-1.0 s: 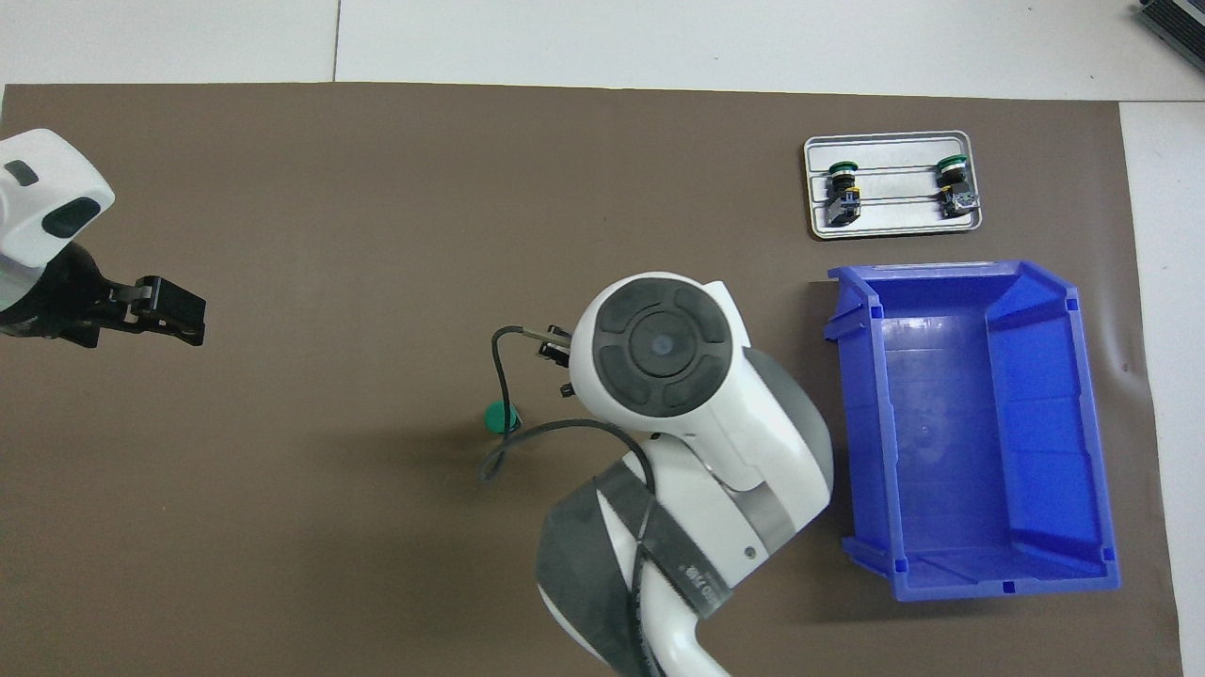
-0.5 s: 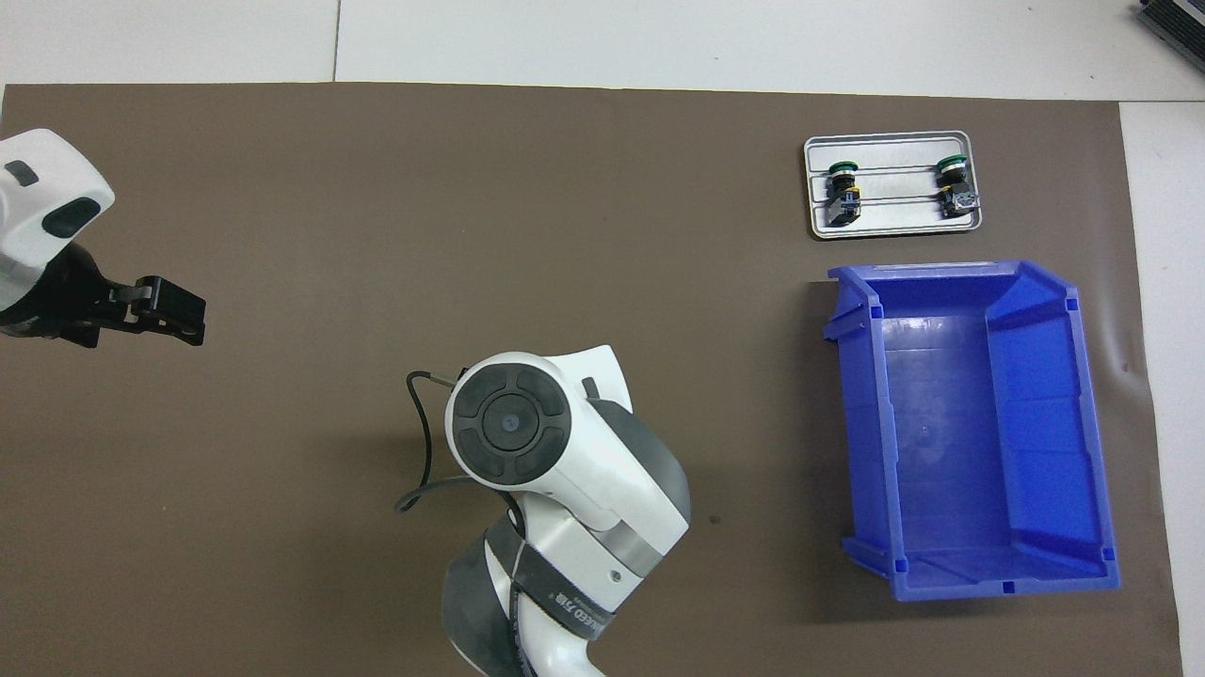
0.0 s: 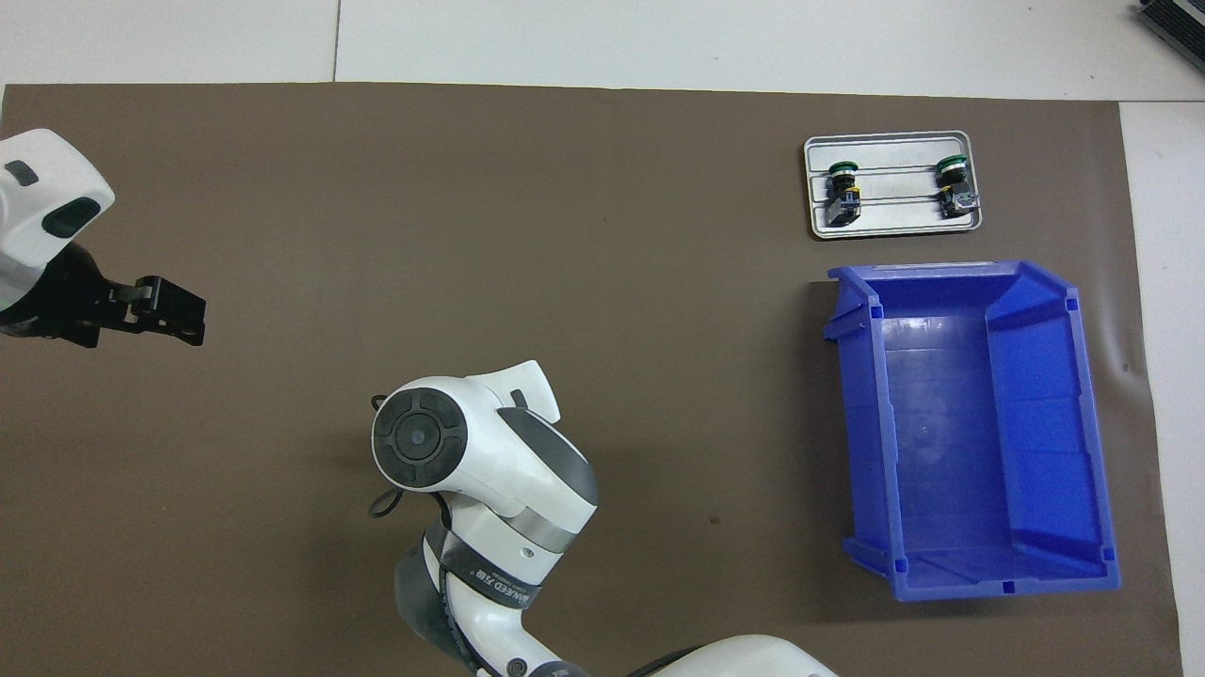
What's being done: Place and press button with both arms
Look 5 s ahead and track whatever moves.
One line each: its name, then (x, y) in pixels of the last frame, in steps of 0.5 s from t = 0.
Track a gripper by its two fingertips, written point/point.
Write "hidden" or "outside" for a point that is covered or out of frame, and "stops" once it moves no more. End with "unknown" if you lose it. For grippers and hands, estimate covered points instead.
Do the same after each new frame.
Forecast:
green push button: hidden hidden hidden hidden hidden hidden (872, 335) (953, 335) hidden hidden (915, 323)
robot's right gripper: (528, 431)/(470, 408) (534, 437)/(483, 412) (532, 427)/(490, 407) (523, 422)/(499, 411) (534, 397)/(512, 385) (668, 343)/(643, 331) (870, 327)/(840, 321) (1002, 334)/(971, 336) (979, 318)/(953, 326) (942, 309)/(919, 319) (931, 316)/(909, 326)

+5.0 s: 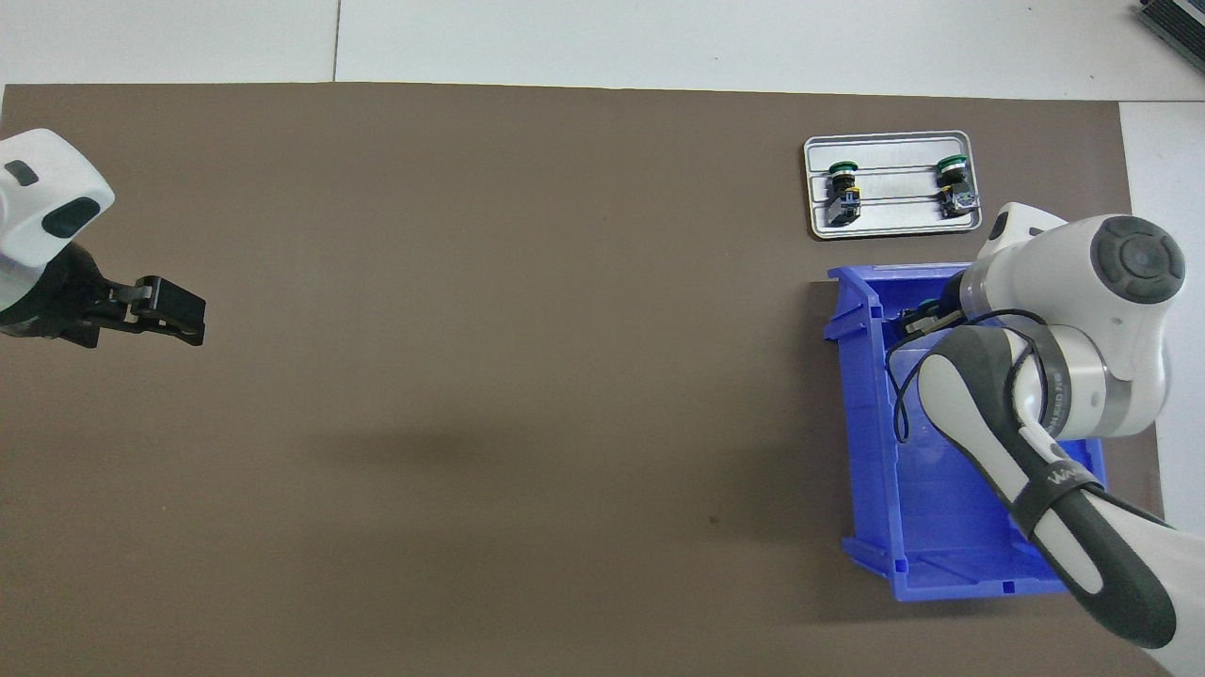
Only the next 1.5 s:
robot's right gripper: (931, 316)/(909, 326) (951, 303)/(894, 323) (987, 314)/(917, 313) (1085, 301)/(997, 292)

